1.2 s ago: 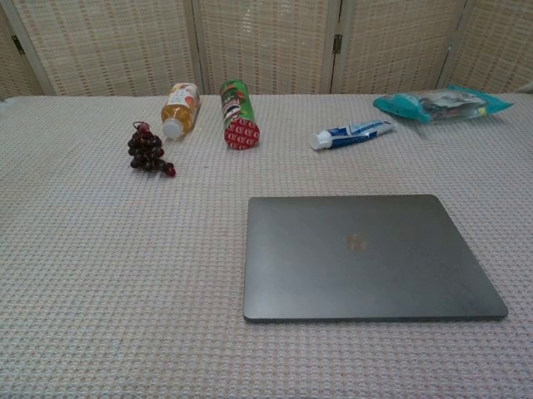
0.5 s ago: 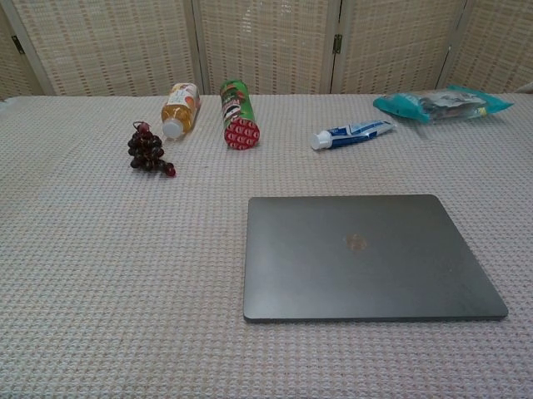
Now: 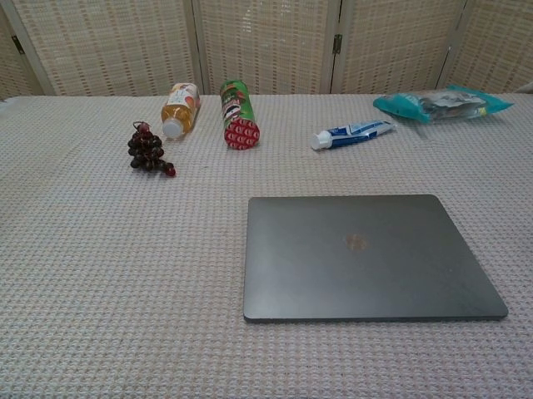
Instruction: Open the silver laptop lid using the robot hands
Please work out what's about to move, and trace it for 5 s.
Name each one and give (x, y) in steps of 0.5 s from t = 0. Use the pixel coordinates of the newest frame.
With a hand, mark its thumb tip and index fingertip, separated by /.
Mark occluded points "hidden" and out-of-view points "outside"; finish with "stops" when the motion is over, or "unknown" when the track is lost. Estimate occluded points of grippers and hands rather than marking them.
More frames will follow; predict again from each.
silver laptop: (366, 259) (366, 259) (366, 259) (366, 257) (363, 253) (356, 242) (343, 227) (336, 221) (336, 219) (336, 216) (338, 212)
left robot hand: outside outside outside outside outside outside (13, 249)/(42, 161) (110, 281)/(170, 216) (185, 274)/(241, 232) (221, 269)/(273, 239) (229, 271)/(278, 245)
right robot hand: outside (434, 281)/(376, 203) (382, 314)/(314, 244) (372, 320)/(305, 253) (368, 315)/(302, 250) (359, 291)/(296, 232) (337, 237)/(280, 195) (331, 203)/(276, 161) (330, 197)/(276, 155) (329, 199)/(278, 158) (334, 206)/(284, 165)

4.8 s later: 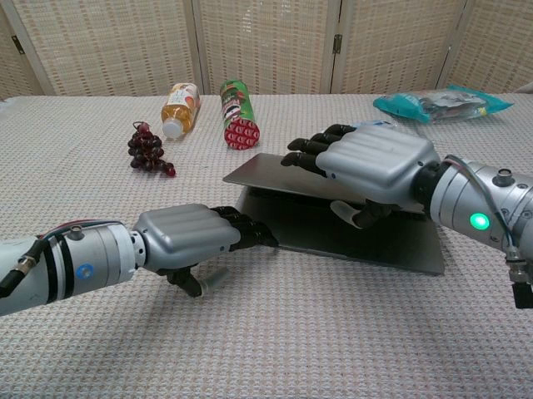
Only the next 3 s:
silver laptop: (337, 214) (338, 209) (340, 186) (343, 161) (341, 153) stops
left robot hand: (227, 270)/(277, 244) (232, 272)/(279, 245) (231, 272)/(279, 246) (231, 273)/(280, 247) (230, 273)/(279, 248) (216, 257)/(266, 230) (176, 199)/(221, 163)
right robot hand: (331, 204)/(281, 163) (337, 209)/(289, 169) (355, 138)/(312, 96) (381, 78)/(346, 37) (402, 51)/(375, 12) (417, 37)/(394, 5) (448, 16)/(429, 0)

